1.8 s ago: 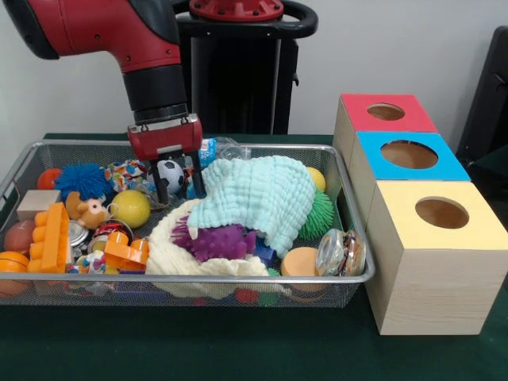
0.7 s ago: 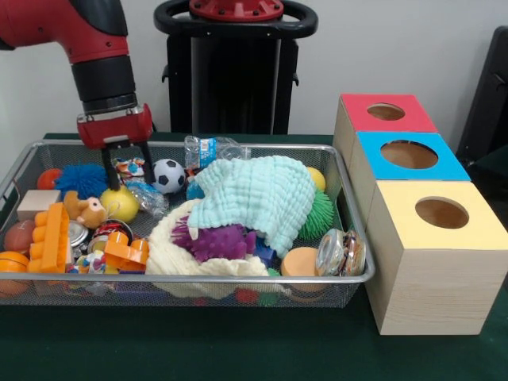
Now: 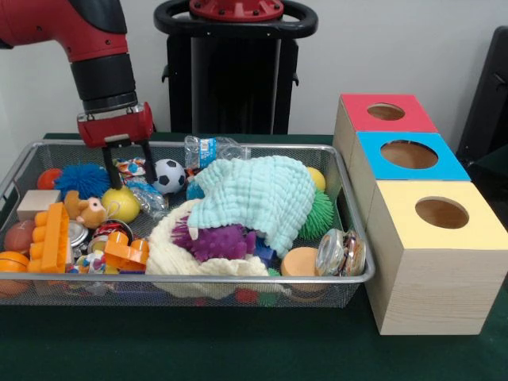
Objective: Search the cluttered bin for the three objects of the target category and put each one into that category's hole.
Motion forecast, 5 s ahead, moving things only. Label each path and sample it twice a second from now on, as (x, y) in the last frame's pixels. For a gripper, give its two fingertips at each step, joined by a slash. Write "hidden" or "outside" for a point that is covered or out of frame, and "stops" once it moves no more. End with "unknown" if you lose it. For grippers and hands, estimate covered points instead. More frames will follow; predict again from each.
gripper: (147, 183)/(120, 188) (155, 184)/(129, 190) (167, 185)/(140, 191) (169, 185)/(142, 191) (173, 189)/(146, 196) (177, 222)/(151, 230) (170, 220)/(143, 227) (160, 218)/(141, 223) (151, 221)/(151, 221) (155, 221)/(155, 221) (168, 214)/(141, 221)

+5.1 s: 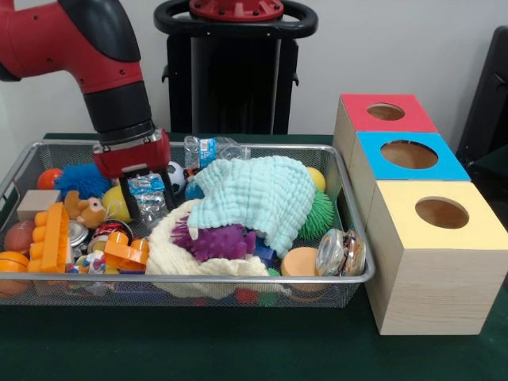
crushed plastic bottle with blue label: (148, 198) (150, 199) (156, 196) (163, 193) (164, 193) (163, 194) (161, 193) (158, 190) (154, 175) (151, 174) (152, 188)
gripper: (166, 212)/(139, 218) (152, 197)/(125, 203) (157, 196)/(130, 201) (174, 204)/(148, 210) (193, 218)/(168, 225) (195, 218)/(170, 225) (186, 221)/(176, 223) (183, 220)/(173, 223) (172, 201)/(164, 203) (160, 163)/(160, 163) (151, 154)/(151, 154)

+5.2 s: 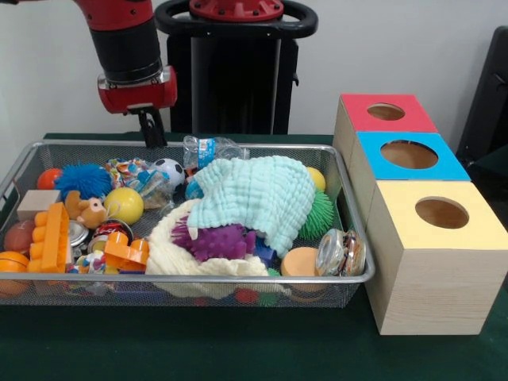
small soccer ball: (167, 176) (167, 177) (165, 176) (155, 172) (153, 172) (160, 174) (166, 175) (166, 175) (160, 175) stops
gripper: (154, 149)/(154, 149) (166, 164)/(166, 164) (171, 185)/(171, 185) (149, 180)/(149, 180) (139, 178)/(139, 178) (172, 180)/(171, 181) (193, 178)/(169, 183) (202, 172)/(178, 176) (204, 148)/(180, 151) (196, 137)/(170, 140) (192, 140)/(165, 142)

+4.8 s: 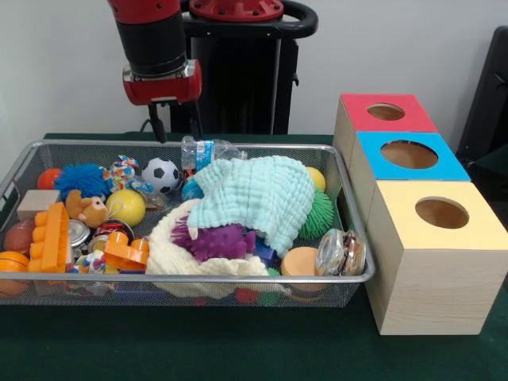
clear plastic bottle with blue label: (212, 154) (212, 154) (212, 155) (210, 155) (212, 154) (209, 156) (203, 162) stops
gripper: (191, 139)/(164, 141) (198, 147)/(172, 150) (207, 152)/(182, 156) (199, 145)/(175, 149) (205, 140)/(181, 145) (205, 141)/(183, 145) (194, 143)/(194, 143) (195, 143)/(195, 143) (200, 142)/(200, 142) (207, 111)/(207, 111) (203, 84)/(203, 84)

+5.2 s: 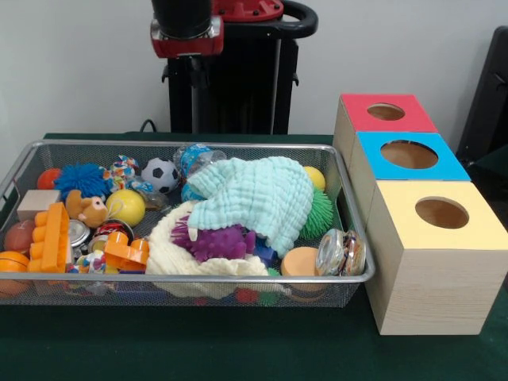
small soccer ball: (160, 175) (160, 175) (160, 175) (160, 175) (159, 175) (157, 175) (157, 175) (157, 175) (156, 175) (151, 175) (147, 175)
gripper: (199, 83)/(199, 83) (182, 140)/(182, 140) (207, 177)/(182, 180) (213, 179)/(188, 182) (203, 182)/(179, 184) (202, 139)/(177, 141) (199, 118)/(173, 119) (200, 121)/(174, 122) (208, 137)/(183, 138) (215, 155)/(191, 157) (213, 161)/(189, 162)

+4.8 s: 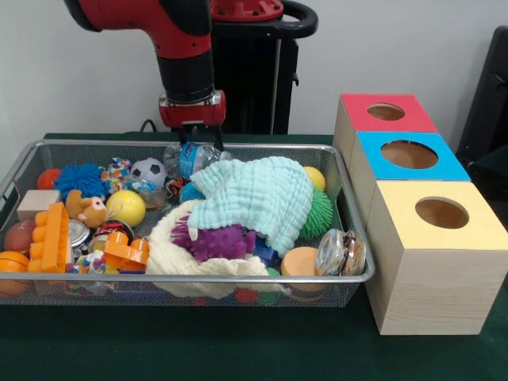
gripper: (215, 156)/(191, 158) (212, 163)/(188, 164) (200, 151)/(176, 151) (195, 123)/(170, 122) (189, 96)/(163, 93) (195, 136)/(169, 134) (223, 138)/(203, 129) (225, 104)/(215, 89) (214, 65)/(207, 49) (200, 36)/(191, 24) (191, 60)/(169, 54)

